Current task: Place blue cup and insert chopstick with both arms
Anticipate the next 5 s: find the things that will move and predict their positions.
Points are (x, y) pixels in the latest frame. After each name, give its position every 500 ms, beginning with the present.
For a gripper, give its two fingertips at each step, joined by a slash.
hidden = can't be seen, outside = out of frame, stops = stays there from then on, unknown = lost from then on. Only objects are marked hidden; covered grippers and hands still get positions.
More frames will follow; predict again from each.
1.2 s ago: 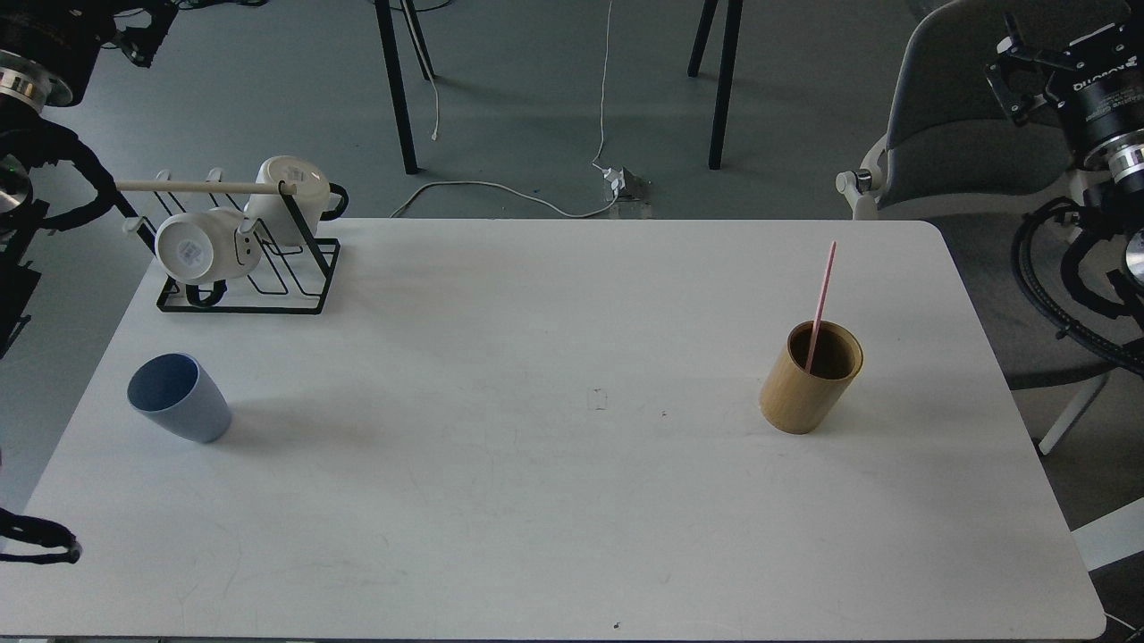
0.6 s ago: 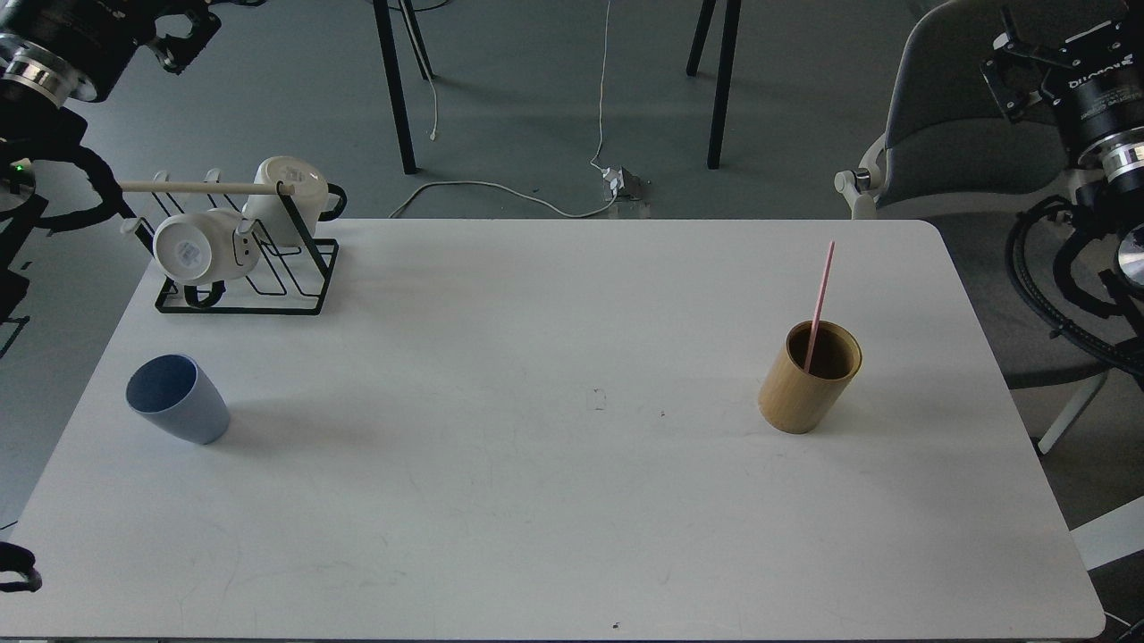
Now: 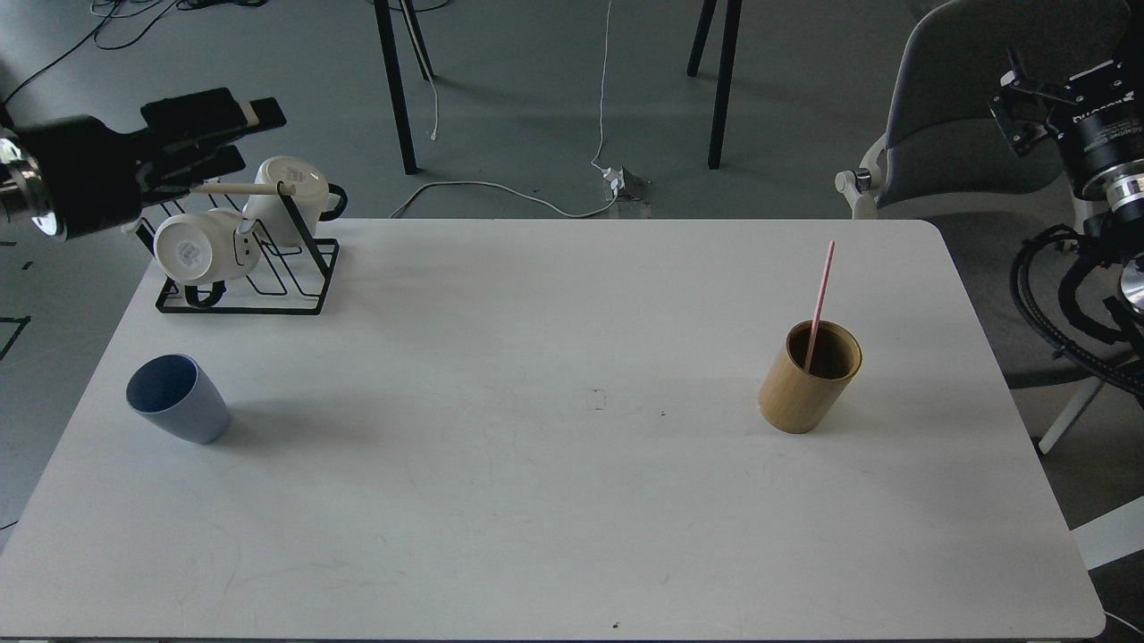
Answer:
blue cup: (179, 398) (179, 398) (179, 398) (183, 398) (197, 392) (263, 366) (430, 335) (573, 342) (615, 389) (625, 414) (622, 429)
robot's left gripper: (270, 96)/(239, 146) (183, 310)/(120, 303) (149, 362)/(92, 354) (159, 380)/(122, 376) (143, 377)/(139, 377) (180, 328)/(180, 328) (449, 297)/(449, 297) (570, 303)/(570, 303) (592, 349)/(591, 347) (610, 385)/(606, 380) (623, 404)/(606, 378)
robot's right gripper: outside/(1013, 41) outside/(1050, 40) outside/(1052, 33) outside/(1055, 23) outside/(1053, 22) outside outside outside outside outside outside

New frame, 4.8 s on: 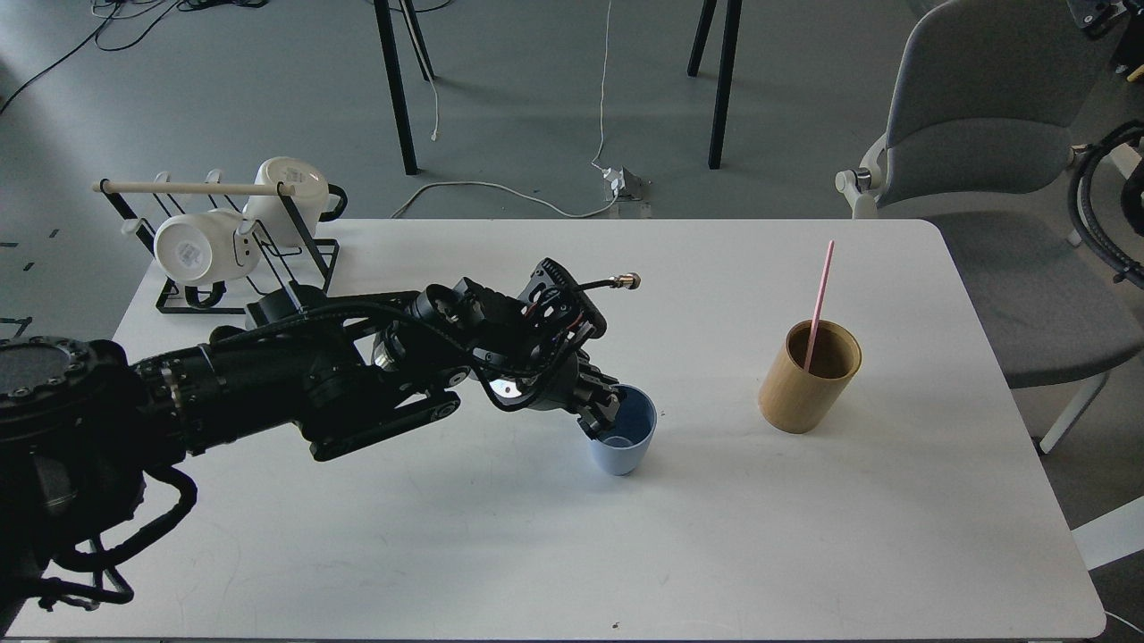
pink chopstick: (817, 329) (817, 329) (817, 329) (817, 329) (817, 329) (818, 327) (834, 286) (814, 124) (662, 254) (616, 334) (623, 361)
robot's left gripper: (616, 400)/(605, 385) (627, 271)/(576, 250) outside/(430, 27) outside/(271, 1) outside/(265, 4) outside/(264, 11) outside/(252, 20) outside/(255, 21) outside outside outside
robot's right gripper: outside outside outside/(1047, 30) (907, 160)/(959, 180) (801, 272)/(837, 270) (804, 305)/(806, 304) (824, 271)/(824, 271) (811, 89)/(812, 89) (617, 250)/(617, 250) (596, 307)/(600, 305) (597, 324)/(628, 314)

